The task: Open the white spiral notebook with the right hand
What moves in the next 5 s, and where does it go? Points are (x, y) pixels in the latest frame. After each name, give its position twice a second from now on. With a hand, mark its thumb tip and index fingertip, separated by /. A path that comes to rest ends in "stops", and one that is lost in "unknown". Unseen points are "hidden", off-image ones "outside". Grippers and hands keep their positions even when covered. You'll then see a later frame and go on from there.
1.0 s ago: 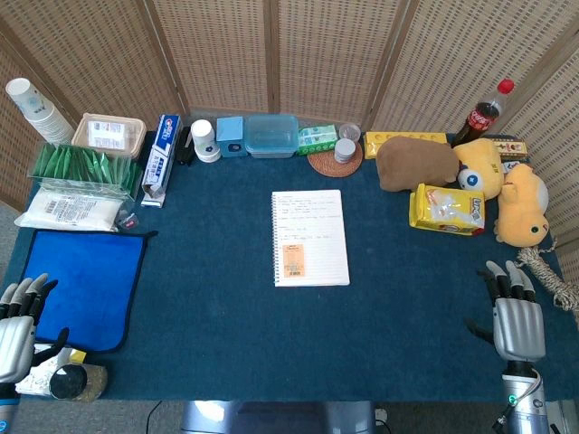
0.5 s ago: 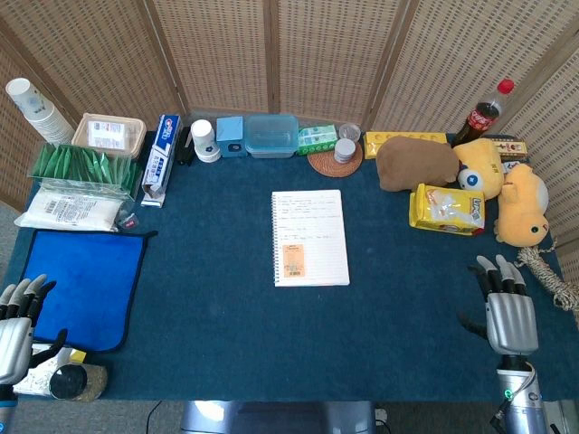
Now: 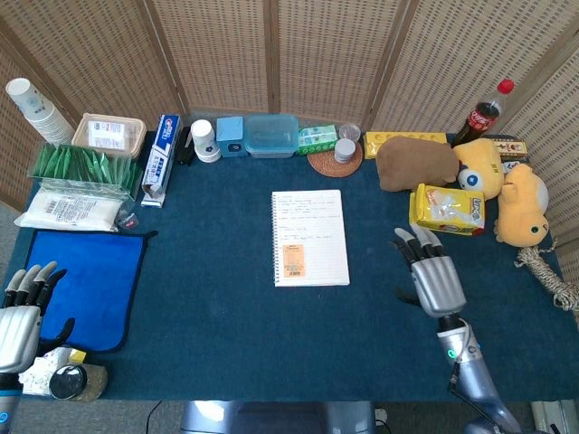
left robot hand: (72, 319)/(66, 270) (81, 311)/(77, 262) (83, 310)/(79, 262) (83, 311)/(79, 262) (83, 312)/(78, 263) (84, 312)/(80, 263) (84, 312)/(81, 263) (84, 311)/(79, 263) (77, 313)/(72, 265) stops
right robot hand: (395, 291)/(392, 241) (354, 283)/(339, 235) (345, 276)/(330, 234) (349, 278)/(334, 237) (350, 278)/(334, 235) (352, 280)/(337, 236) (355, 280)/(338, 235) (352, 278)/(335, 234) (340, 272)/(324, 230) (352, 277)/(336, 232) (358, 285)/(338, 239)

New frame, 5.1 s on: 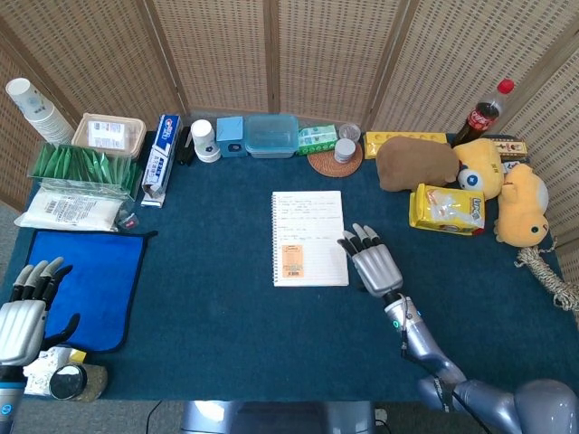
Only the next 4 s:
white spiral notebook: (309, 239) (308, 238) (302, 234) (298, 231) (297, 233) (272, 229) (266, 234) stops
left robot hand: (78, 315)/(72, 266) (72, 316)/(65, 268) (65, 319)/(57, 270) (52, 327)/(41, 278) (37, 339)/(22, 289) (27, 345)/(10, 298) (32, 345)/(17, 297) (55, 338)/(45, 290) (60, 339)/(51, 290)
right robot hand: (359, 287)/(337, 241) (346, 278)/(325, 233) (329, 265)/(312, 213) (291, 248)/(280, 196) (266, 239)/(261, 175) (242, 244)/(235, 182) (262, 247)/(254, 186) (333, 258)/(326, 198) (404, 289)/(403, 232)

